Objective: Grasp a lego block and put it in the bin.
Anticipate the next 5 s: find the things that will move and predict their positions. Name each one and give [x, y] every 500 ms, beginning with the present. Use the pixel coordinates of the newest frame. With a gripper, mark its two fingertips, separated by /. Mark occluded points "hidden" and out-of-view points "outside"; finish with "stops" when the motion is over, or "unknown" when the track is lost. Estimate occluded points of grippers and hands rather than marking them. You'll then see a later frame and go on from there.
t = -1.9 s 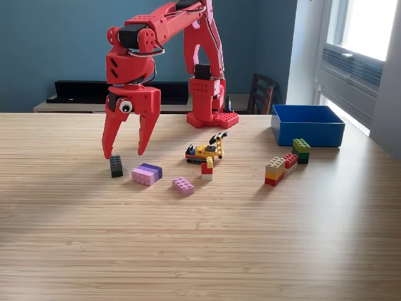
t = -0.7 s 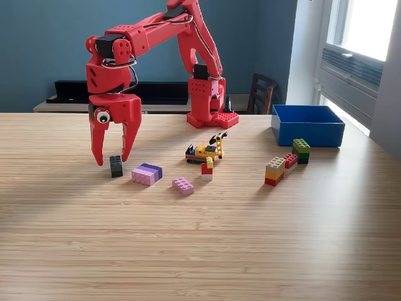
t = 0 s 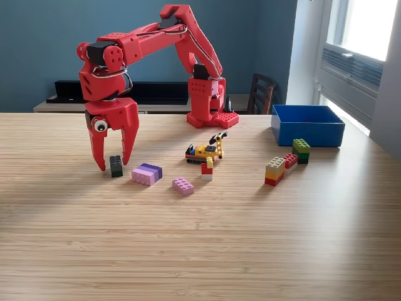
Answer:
dark green-black lego block: [116, 166] [118, 166] [118, 166] [160, 129] [202, 92] [237, 98] [272, 105] [301, 110] hidden hidden hidden
gripper: [121, 167]/[107, 170] [119, 168]/[112, 169] [120, 168]/[114, 169] [121, 143]/[115, 144] [190, 100]/[187, 100] [281, 102]/[284, 104] [300, 97]/[305, 98] [298, 98]/[318, 102] [296, 100]/[298, 100] [252, 99]/[252, 99] [225, 101]/[225, 101]

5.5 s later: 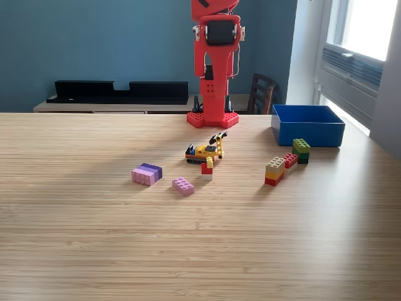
tan-yellow-red lego stack: [274, 171] [274, 171] [274, 171] [274, 171] [274, 171] [274, 171] [272, 170] [273, 157] [290, 133] [326, 94] [324, 107]
gripper: [220, 102]/[220, 102] [210, 106]/[210, 106] [234, 120]/[234, 120] [257, 125]/[259, 125] [252, 159]/[276, 172] [267, 171]/[292, 182] [271, 179]/[281, 184] [278, 162]/[281, 165] [291, 145]/[295, 147] [322, 104]/[328, 104] [323, 101]/[329, 102]

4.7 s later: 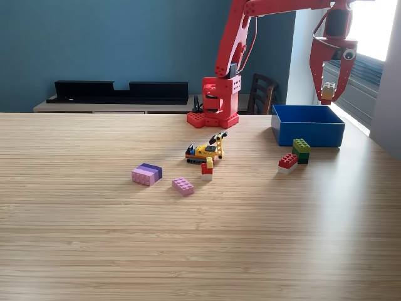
tan-yellow-red lego stack: [328, 93] [321, 116] [323, 125] stops
gripper: [324, 102]/[330, 102] [322, 101]/[345, 103] [318, 104]/[325, 105] [281, 116]/[281, 116] [259, 119]/[259, 119] [250, 115]/[251, 115] [214, 120]/[214, 120] [139, 136]/[139, 136] [145, 146]/[135, 148] [160, 151]/[140, 158] [161, 158]/[141, 169]

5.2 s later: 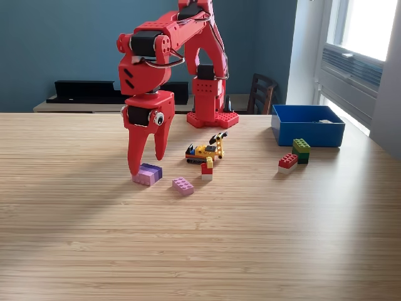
pink-purple lego stack: [147, 174] [147, 174] [148, 174] [151, 170] [170, 142] [235, 93] [312, 89] [310, 96] [293, 126] stops
gripper: [157, 163]/[137, 176] [151, 170]/[133, 182] [150, 174]/[140, 181] [155, 174]/[145, 182] [164, 142]/[155, 147] [235, 97]/[235, 98] [310, 92]/[323, 93] [307, 94]/[320, 95] [306, 94]/[322, 96] [267, 102]/[267, 102] [233, 107]/[233, 107]

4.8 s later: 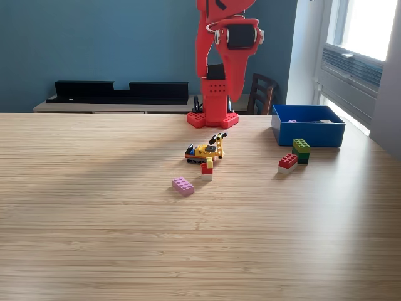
lime and green lego stack: [301, 151] [301, 151] [301, 151] [301, 151] [301, 151] [301, 151] [303, 148] [312, 132] [322, 116] [333, 107] [331, 98]
gripper: [235, 103]/[235, 103] [230, 108]/[230, 108] [230, 118]/[230, 118] [280, 121]/[280, 121] [288, 126]/[320, 130] [284, 143]/[321, 152] [286, 158]/[314, 168] [298, 153]/[303, 155] [311, 126]/[317, 128] [331, 115]/[337, 116] [324, 111]/[329, 112]

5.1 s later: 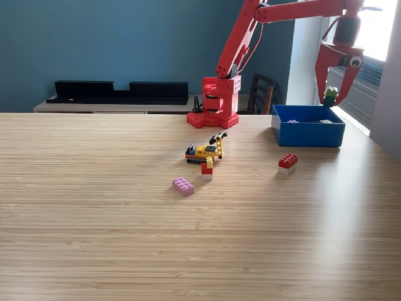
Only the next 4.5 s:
lime and green lego stack: [330, 97] [315, 112] [304, 124] stops
gripper: [324, 105]/[330, 106] [325, 88]/[347, 88] [322, 90]/[326, 90] [277, 104]/[277, 104] [257, 115]/[257, 115] [256, 121]/[256, 121] [199, 138]/[199, 138] [171, 143]/[170, 143] [169, 154]/[156, 156] [176, 170]/[165, 173]

